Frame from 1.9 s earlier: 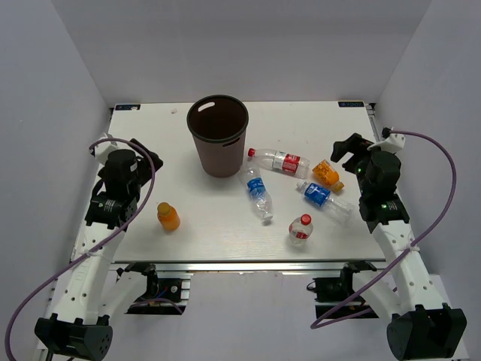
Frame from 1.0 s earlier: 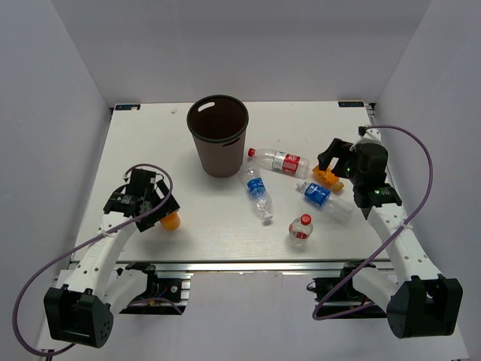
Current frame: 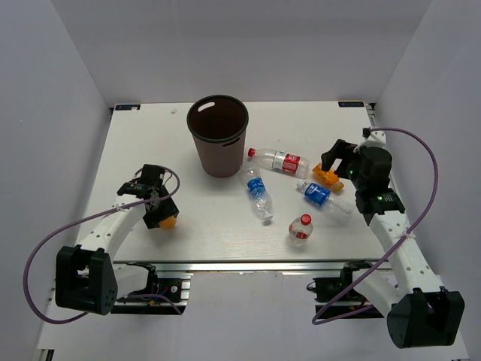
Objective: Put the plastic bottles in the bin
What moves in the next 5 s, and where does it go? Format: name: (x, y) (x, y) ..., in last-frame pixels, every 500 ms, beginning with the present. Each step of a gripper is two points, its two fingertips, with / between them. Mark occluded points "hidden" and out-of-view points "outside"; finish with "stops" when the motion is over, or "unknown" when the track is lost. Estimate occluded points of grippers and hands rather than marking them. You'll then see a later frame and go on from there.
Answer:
orange juice bottle: (166, 216) (167, 154) (196, 104) (218, 127) hidden hidden hidden (225, 143) hidden (225, 143) hidden
crinkled blue-label water bottle: (257, 192) (257, 192) (257, 192) (257, 192) (257, 192) (257, 192) (257, 194) (262, 183) (248, 102) (213, 99) (224, 129)
robot's left gripper: (159, 224)/(174, 216) (162, 183)/(177, 175) (190, 105)/(204, 98) (200, 109)/(223, 101) (241, 166)/(265, 164) (251, 196)/(274, 194) (250, 194)/(266, 191) (257, 189)/(272, 192) (232, 96)/(250, 99) (202, 91)/(223, 96) (197, 96)/(222, 101)
robot's right gripper: (323, 155)/(346, 159) (321, 154)/(344, 159) (320, 154)/(343, 157) (320, 156)/(342, 159) (324, 154)/(347, 158) (325, 154)/(348, 159) (320, 157)/(343, 162) (320, 157)/(342, 162) (319, 156)/(341, 160) (314, 157)/(336, 157) (302, 165)/(321, 156)

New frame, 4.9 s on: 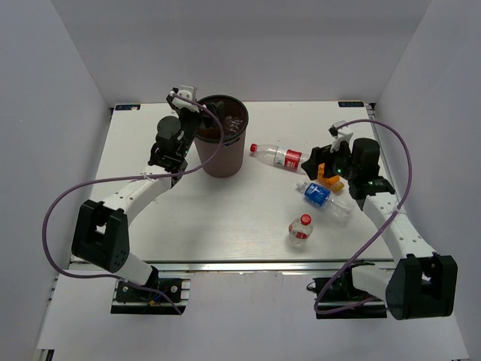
crinkled blue-label water bottle: (225, 129) (222, 129) (221, 129) (221, 129) (221, 129) (221, 129) (221, 129) (221, 129) (221, 129) hidden (213, 129)
large red-label clear bottle: (281, 156) (281, 156) (281, 157) (279, 158) (278, 154) (287, 126) (250, 98) (208, 91) (200, 103) (205, 118) (213, 131)
robot's left gripper: (197, 97)/(222, 102) (183, 121)/(208, 121) (177, 147)/(201, 143) (170, 150)/(194, 146) (162, 148)/(188, 143) (158, 148)/(184, 142) (158, 152)/(183, 144) (151, 157)/(175, 147) stops
robot's right gripper: (302, 164)/(322, 157) (297, 154)/(312, 141) (294, 160)/(306, 148) (290, 171)/(303, 160) (290, 172)/(300, 162) (306, 153)/(320, 142) (264, 106)/(278, 91) (217, 113)/(228, 101) (215, 123)/(225, 111) (212, 132)/(222, 118) (211, 132)/(223, 116)

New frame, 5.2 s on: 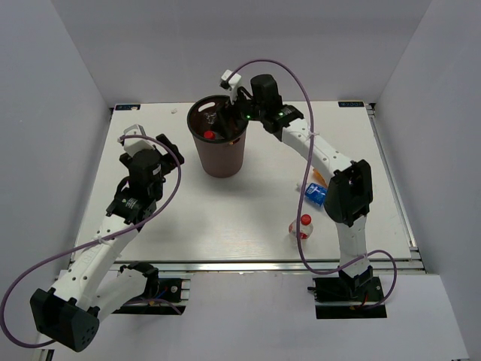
crinkled blue-label water bottle: (213, 129) (213, 129) (213, 129) (213, 129) (213, 129) (213, 129) (213, 128) (211, 126) (206, 113) hidden hidden
large red-label clear bottle: (216, 136) (227, 135) (226, 136) (226, 135) (225, 135) (225, 135) (225, 135) (225, 133) (217, 125) stops
small red-label clear bottle: (301, 229) (301, 229) (301, 229) (301, 229) (297, 219) (277, 175) (224, 87) (219, 105) (213, 100) (213, 106) (211, 113)
brown bin: (218, 135) (218, 135) (218, 135) (218, 135) (218, 135) (218, 135) (218, 135) (217, 133) (210, 120) stops
robot's left gripper: (150, 157)/(174, 146) (155, 157)/(179, 147) (159, 157)/(183, 148) (161, 161)/(185, 152) (160, 164)/(184, 155) (160, 165)/(183, 155) (141, 167)/(164, 152) (137, 168)/(159, 153) (142, 168)/(164, 153) stops
robot's right gripper: (211, 127)/(222, 111) (263, 114)/(284, 101) (285, 183)/(308, 181) (291, 218)/(315, 215) (301, 221)/(310, 220) (282, 172)/(291, 169) (228, 87)/(238, 82) (222, 105)/(231, 100) (223, 115)/(231, 110) (220, 115)/(228, 109) (208, 117)/(227, 103)

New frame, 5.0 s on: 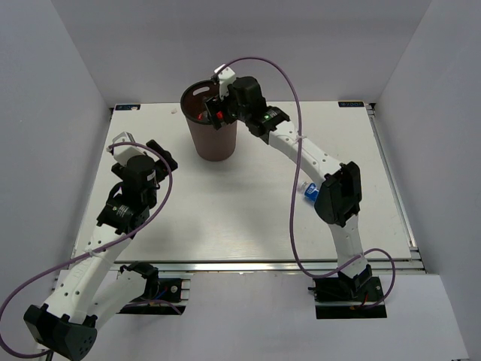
small red-label clear bottle: (211, 114) (213, 115) (213, 115) (213, 115) (213, 115) (213, 115) (213, 115) (215, 116) (221, 118) stops
wide blue-label clear bottle: (325, 200) (325, 200) (325, 200) (325, 200) (318, 202) (290, 167) (235, 86) (199, 74) (200, 95) (199, 102) (199, 103)
robot's left gripper: (144, 166)/(167, 152) (148, 165)/(170, 151) (153, 160)/(177, 149) (164, 157)/(187, 148) (167, 158)/(191, 151) (166, 158)/(190, 150) (155, 159)/(179, 148) (152, 159)/(176, 148) (154, 159)/(177, 148) stops
robot's right gripper: (208, 116)/(227, 103) (224, 103)/(245, 89) (300, 167)/(323, 164) (316, 185)/(340, 182) (312, 203)/(334, 200) (288, 187)/(303, 182) (218, 77)/(234, 66) (185, 80)/(200, 70) (191, 101)/(205, 91) (185, 104)/(205, 90) (185, 88)/(207, 73)

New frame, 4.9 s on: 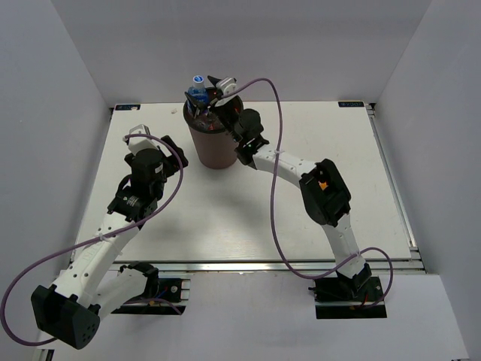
wide blue-label clear bottle: (199, 103) (199, 106) (201, 113) (202, 114) stops
orange juice bottle: (327, 176) (327, 176) (327, 176) (327, 176) hidden (326, 176) (318, 168) (300, 144) (246, 101) (220, 91) (215, 99)
robot's right gripper: (186, 91)/(207, 76) (187, 75)/(195, 70) (195, 91)/(203, 86) (186, 99)/(207, 83) (240, 75)/(263, 62) (322, 141)/(345, 133) (317, 180)/(334, 172) (300, 156)/(313, 147) (236, 90)/(250, 77) (211, 95)/(223, 83) (209, 100)/(225, 85)

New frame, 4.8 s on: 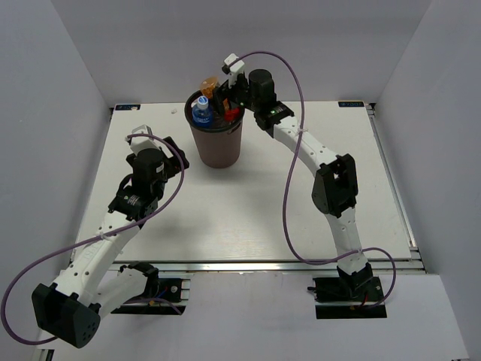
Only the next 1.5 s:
orange juice bottle: (216, 94) (216, 105) (220, 105) (221, 105)
robot's right gripper: (208, 100)/(224, 85) (208, 96)/(225, 80) (299, 96)/(324, 92) (326, 158)/(352, 162)

